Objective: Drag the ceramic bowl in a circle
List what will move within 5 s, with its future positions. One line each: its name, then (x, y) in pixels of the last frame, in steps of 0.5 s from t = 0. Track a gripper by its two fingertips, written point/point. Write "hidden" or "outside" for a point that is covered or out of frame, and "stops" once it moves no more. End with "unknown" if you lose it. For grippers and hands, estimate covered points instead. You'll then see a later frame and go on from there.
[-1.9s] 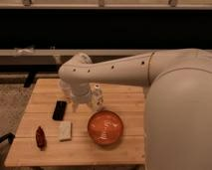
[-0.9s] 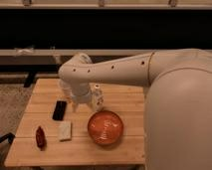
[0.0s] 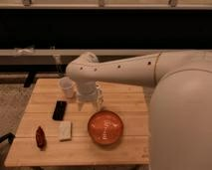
orange ceramic bowl: (106, 128) (106, 128) (106, 128) (106, 128) (106, 128) (107, 128) (113, 133) (103, 140) (92, 133) (97, 126) (113, 130)
robot's right gripper: (79, 111)/(99, 109) (102, 113)/(122, 114) (111, 120)/(130, 124) (111, 123)/(129, 128) (116, 126)/(128, 130) (124, 130)/(125, 131) (131, 135)/(133, 135) (121, 141)/(123, 142) (108, 132)/(109, 132) (112, 124)/(113, 124) (130, 129)/(131, 129)

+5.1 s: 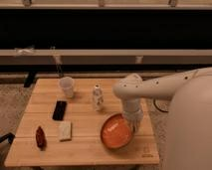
orange ceramic bowl: (117, 131) (120, 140) (100, 141) (82, 134) (91, 125) (111, 124) (122, 131) (106, 137) (90, 143) (97, 139) (103, 135)
robot's right gripper: (134, 131)/(136, 131) (138, 139)/(140, 139) (118, 137)/(119, 137) (99, 129)/(100, 128) (105, 120)/(106, 120) (128, 119)/(129, 119) (138, 129)/(140, 129) (124, 138)/(125, 138) (106, 135)/(108, 135) (108, 127)/(117, 125) (111, 127)/(134, 128)

